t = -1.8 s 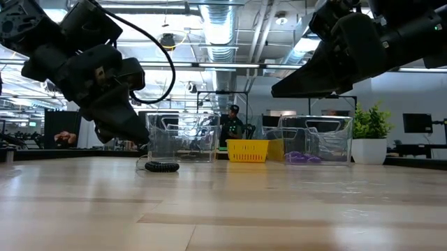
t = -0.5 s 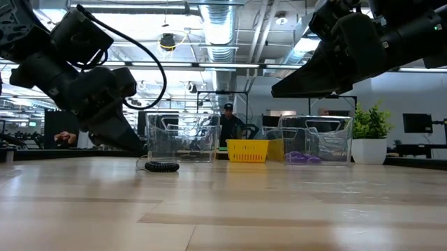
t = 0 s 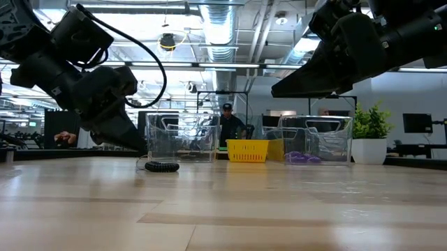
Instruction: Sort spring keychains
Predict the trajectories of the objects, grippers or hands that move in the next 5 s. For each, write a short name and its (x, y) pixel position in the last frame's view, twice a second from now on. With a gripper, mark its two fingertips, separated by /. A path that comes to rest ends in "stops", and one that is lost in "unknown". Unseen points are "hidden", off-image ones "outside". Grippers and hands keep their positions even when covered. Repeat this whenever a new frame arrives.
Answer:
robot's left gripper: (144, 150)/(145, 146) (147, 145)/(148, 141) (147, 145)/(148, 141) (149, 144)/(149, 140) (149, 159)/(150, 156) stops

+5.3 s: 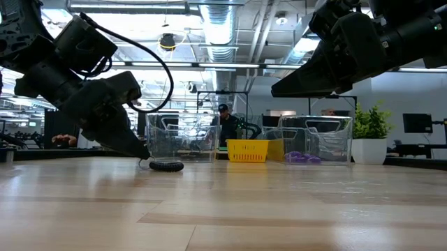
black coiled spring keychain: (164, 165) (165, 165) (179, 156) (184, 146) (189, 136) (195, 123) (203, 108) (205, 96) (202, 85) (196, 87) (191, 110)
robot's left gripper: (149, 157)/(149, 157) (149, 156)/(149, 156) (162, 142)/(162, 142) (169, 130)/(169, 130) (174, 119)/(174, 119) (177, 112)/(177, 112) (185, 98)/(185, 98) (190, 88)/(190, 88) (188, 75)/(188, 75) (184, 79)/(184, 79) (175, 93)/(175, 93)
robot's right gripper: (274, 90)/(273, 93) (274, 90)/(273, 93) (274, 90)/(273, 93) (274, 91)/(273, 94) (274, 91)/(273, 94) (274, 91)/(273, 94) (283, 106)/(281, 109) (286, 116)/(285, 118) (294, 120)/(292, 123) (296, 123)/(293, 124) (287, 128)/(286, 126)

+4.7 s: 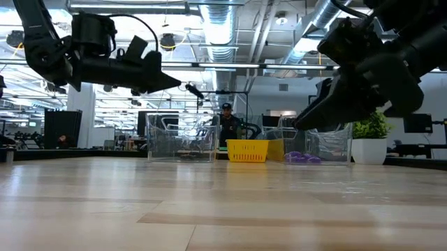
black coiled spring keychain: (193, 91) (190, 123) (187, 155) stops
robot's left gripper: (181, 83)/(181, 83) (176, 94)/(176, 94) (175, 94)/(177, 93) (176, 68)/(178, 65) (147, 52)/(146, 48) (147, 50)/(146, 46) (144, 47)/(144, 43) (132, 32)/(132, 27) (121, 54)/(120, 49) (125, 65)/(124, 61) (127, 73)/(126, 70)
robot's right gripper: (298, 126)/(294, 125) (286, 127)/(286, 124) (290, 124)/(289, 120) (290, 127)/(290, 124) (322, 43)/(318, 47) (368, 18)/(359, 28) (380, 24)/(370, 34) (377, 49)/(369, 57) (381, 54)/(371, 62) stops

